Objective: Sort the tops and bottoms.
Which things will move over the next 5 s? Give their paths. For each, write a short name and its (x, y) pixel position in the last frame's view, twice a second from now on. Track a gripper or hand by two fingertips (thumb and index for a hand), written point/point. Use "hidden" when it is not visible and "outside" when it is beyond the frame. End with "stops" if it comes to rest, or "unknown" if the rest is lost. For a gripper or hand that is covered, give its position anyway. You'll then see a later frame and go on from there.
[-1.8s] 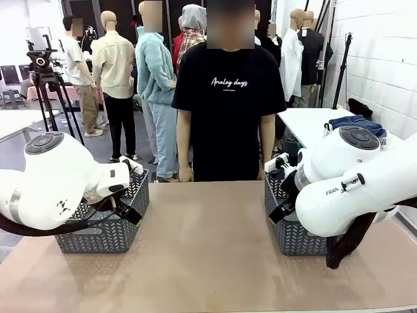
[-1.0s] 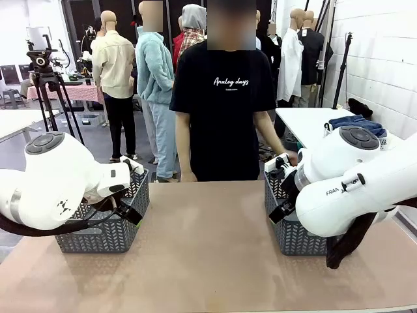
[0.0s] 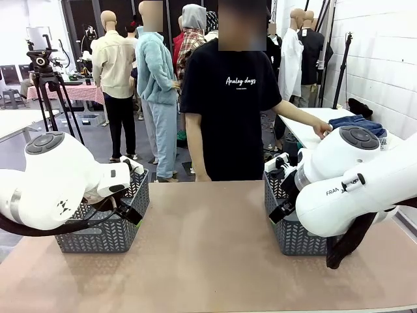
white plastic basket: (356, 137) (352, 136) (333, 130) (291, 130) (229, 137) (200, 143) (197, 149) (201, 177) (197, 199) (194, 139) (244, 114)
black garment with white trim: (355, 132) hidden hidden (290, 124) (229, 129) (203, 139) (204, 157) (207, 192) (205, 219) stops
dark blue denim garment: (356, 126) (351, 125) (333, 116) (291, 114) (229, 122) (205, 130) (213, 147) (218, 188) (212, 221) stops
hand on the left: (210, 185)/(206, 192) (216, 185)/(212, 192) (221, 179)/(217, 186) (218, 157)/(220, 169) (196, 128)/(203, 147) (177, 120)/(175, 135) (189, 113)/(184, 126) (209, 137)/(203, 146) (206, 156)/(198, 165) (183, 97)/(178, 107) (224, 94)/(227, 102)
hand on the right: (330, 129)/(325, 139) (326, 127)/(323, 135) (312, 115)/(305, 124) (293, 109)/(287, 121) (261, 121)/(261, 141) (231, 117)/(229, 147) (231, 129)/(224, 153) (227, 157)/(220, 175) (215, 168)/(208, 185) (234, 136)/(234, 161) (283, 122)/(277, 141)
robot's left gripper: (138, 224)/(118, 211) (135, 210)/(116, 197) (108, 171)/(89, 158) (91, 171)/(74, 159) stops
robot's right gripper: (293, 206)/(272, 221) (295, 190)/(274, 204) (329, 149)/(305, 157) (343, 157)/(322, 163) stops

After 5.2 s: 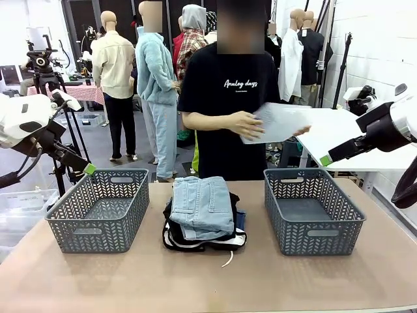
white plastic basket: (278, 123) (339, 128) stops
hand on the left: (256, 116)/(263, 122) (272, 135)/(268, 142) (238, 173)/(231, 178) (221, 175)/(215, 180) (203, 176)/(199, 183) (198, 177)/(194, 183) (196, 174)/(192, 180) (194, 169)/(192, 174) outside outside outside
hand on the right: (306, 125)/(294, 136) (317, 122)/(313, 137) (313, 126)/(302, 138) (294, 146)/(290, 155) (276, 166)/(277, 173) (268, 171)/(270, 178) (265, 170)/(266, 178) (262, 168)/(262, 174) outside outside outside
robot's left gripper: (92, 170)/(75, 158) (92, 170)/(75, 158) (92, 170)/(75, 158) (92, 170)/(75, 158) (92, 170)/(75, 158) (92, 170)/(75, 158) (93, 170)/(75, 158) (134, 170)/(117, 157) (164, 178)/(144, 167) (173, 181)/(153, 169) (204, 193)/(182, 182)

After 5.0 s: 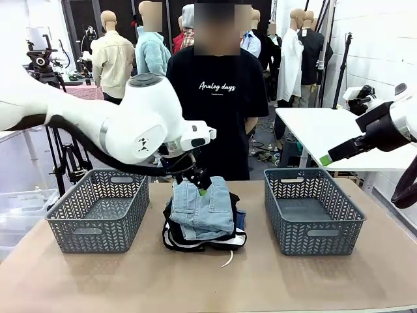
light blue denim shorts: (202, 207) (202, 207) (202, 207) (202, 207) (202, 207) (202, 207) (202, 208) (201, 209) (199, 207) (196, 204) (193, 202)
robot's left gripper: (204, 193)/(182, 182) (209, 190)/(184, 181) (208, 192)/(183, 184) (219, 195)/(192, 193) (214, 197)/(188, 194) (214, 194)/(188, 192) (212, 197)/(196, 197) (204, 199)/(200, 199) (204, 198)/(202, 198) (196, 169)/(195, 169) (199, 173)/(197, 173)

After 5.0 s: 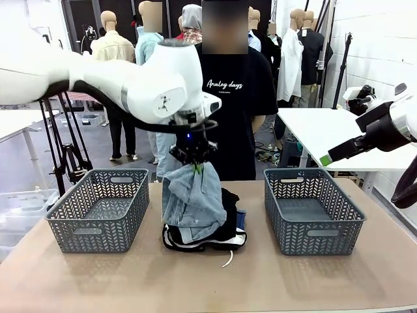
light blue denim shorts: (193, 202) (175, 155) (182, 136) stops
hand on the right: outside outside outside outside outside (278, 164)/(281, 169) (312, 129)/(316, 139) (308, 132)/(311, 148) (302, 139)/(307, 155) (300, 138)/(305, 155) (300, 136)/(304, 154)
robot's left gripper: (199, 173)/(197, 173) (183, 112)/(181, 112) (178, 90)/(176, 90) stops
robot's right gripper: (345, 156)/(323, 162) (345, 156)/(323, 162) (345, 156)/(323, 162) (345, 156)/(323, 162) (345, 156)/(323, 162) (345, 156)/(323, 162) (345, 156)/(323, 162) (345, 156)/(323, 162) (345, 156)/(323, 162) (356, 151)/(334, 156) outside/(403, 165)

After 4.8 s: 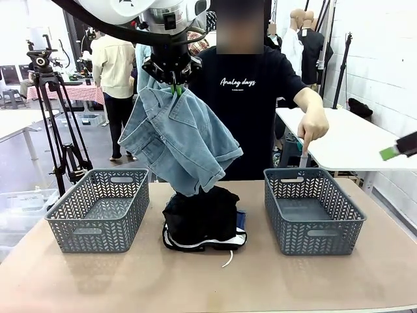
light blue denim shorts: (180, 139) (182, 133) (278, 95) (267, 98) (271, 116) (293, 153) (297, 161) (301, 179) (301, 189) (301, 196) (300, 202)
hand on the right: (300, 137)/(304, 155) (300, 134)/(304, 152) (303, 132)/(308, 149) (305, 131)/(310, 148) (306, 130)/(311, 147) outside outside outside outside outside outside
robot's left gripper: (178, 93)/(176, 93) (185, 87)/(183, 87) (261, 37)/(259, 38) (262, 38)/(260, 38) (280, 65)/(277, 65) (298, 109)/(296, 109) (300, 113)/(298, 114) (317, 152)/(316, 152) (314, 188)/(312, 188) (314, 199)/(313, 199) (312, 201)/(308, 200)
robot's right gripper: (401, 154)/(378, 156) outside/(405, 172) outside/(407, 169) stops

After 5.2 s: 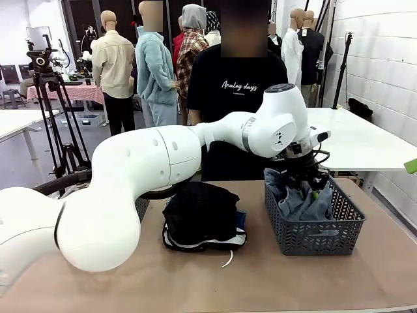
robot's left gripper: (316, 198)/(307, 198) (324, 179)/(300, 178) (327, 180)/(296, 178) (327, 180)/(296, 178) (327, 180)/(296, 178) (323, 165)/(291, 163) (280, 151)/(246, 141) (202, 223)/(161, 200) (213, 213)/(173, 194) (149, 198)/(108, 192) (116, 192)/(82, 185)

